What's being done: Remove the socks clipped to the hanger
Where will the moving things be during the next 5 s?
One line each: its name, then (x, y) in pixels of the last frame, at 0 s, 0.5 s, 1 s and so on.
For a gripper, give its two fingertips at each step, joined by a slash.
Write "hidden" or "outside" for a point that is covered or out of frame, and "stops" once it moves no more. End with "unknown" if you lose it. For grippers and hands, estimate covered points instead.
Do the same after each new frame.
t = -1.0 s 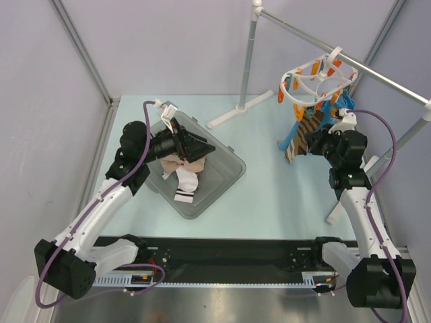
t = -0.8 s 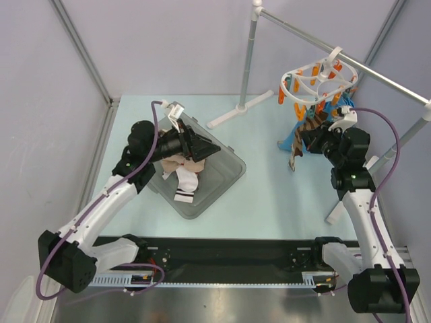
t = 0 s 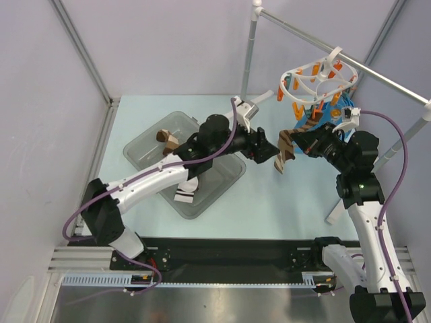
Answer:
brown striped sock: (292, 140) (290, 139) (288, 139) (287, 143) (287, 146) (287, 147) (287, 146) (287, 147) (276, 166) (267, 168) (222, 147)
robot's left gripper: (266, 140)/(280, 151) (282, 148)/(287, 151) (283, 151)/(283, 151) (280, 156)/(280, 156) (279, 163)/(279, 163) (280, 164)/(280, 164) (280, 164)/(280, 164) (280, 165)/(280, 165) (280, 166)/(280, 166) (274, 163)/(274, 163) (220, 137)/(220, 137)
robot's right gripper: (293, 134)/(293, 134) (293, 132)/(293, 132) (303, 128)/(313, 132) (325, 110)/(338, 115) (313, 110)/(326, 114) (309, 106)/(321, 108) (307, 103)/(317, 105) (306, 101)/(315, 103) (311, 100)/(311, 100) (306, 102)/(316, 104) (299, 126)/(318, 128)

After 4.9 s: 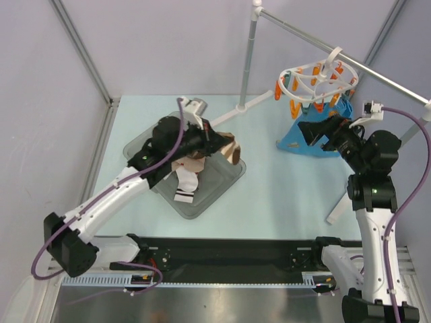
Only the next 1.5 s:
brown striped sock: (228, 147) (189, 146) (190, 152) (191, 155)
robot's left gripper: (229, 140)/(229, 140) (185, 134)/(186, 134) (173, 145)/(193, 141) (180, 132)/(198, 136)
robot's right gripper: (300, 122)/(320, 124) (288, 146)/(307, 147) (288, 146)/(308, 148) (292, 143)/(311, 150)

